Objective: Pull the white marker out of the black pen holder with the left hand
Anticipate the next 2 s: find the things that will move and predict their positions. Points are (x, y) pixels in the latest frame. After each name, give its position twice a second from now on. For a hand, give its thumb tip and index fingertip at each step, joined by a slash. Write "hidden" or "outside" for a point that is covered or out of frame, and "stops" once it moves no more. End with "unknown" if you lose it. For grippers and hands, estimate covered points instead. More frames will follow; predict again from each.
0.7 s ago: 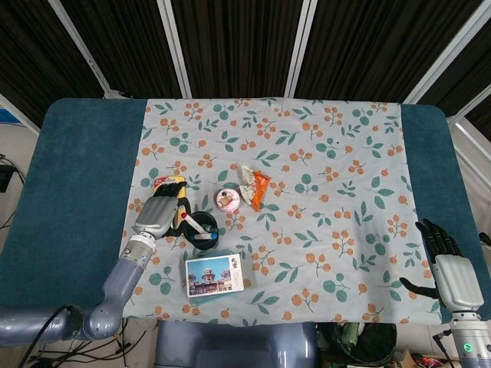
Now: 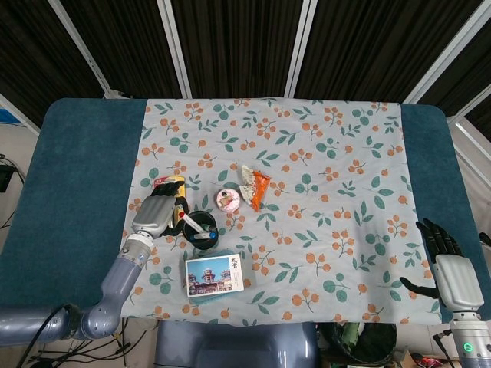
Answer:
white marker with red cap: (197, 228) (197, 228) (193, 219) (158, 213) (155, 228)
left robot hand: (183, 220)/(187, 212) (183, 220)/(187, 212) (179, 212)/(183, 205) (140, 207)/(145, 198) (138, 222)/(142, 214)

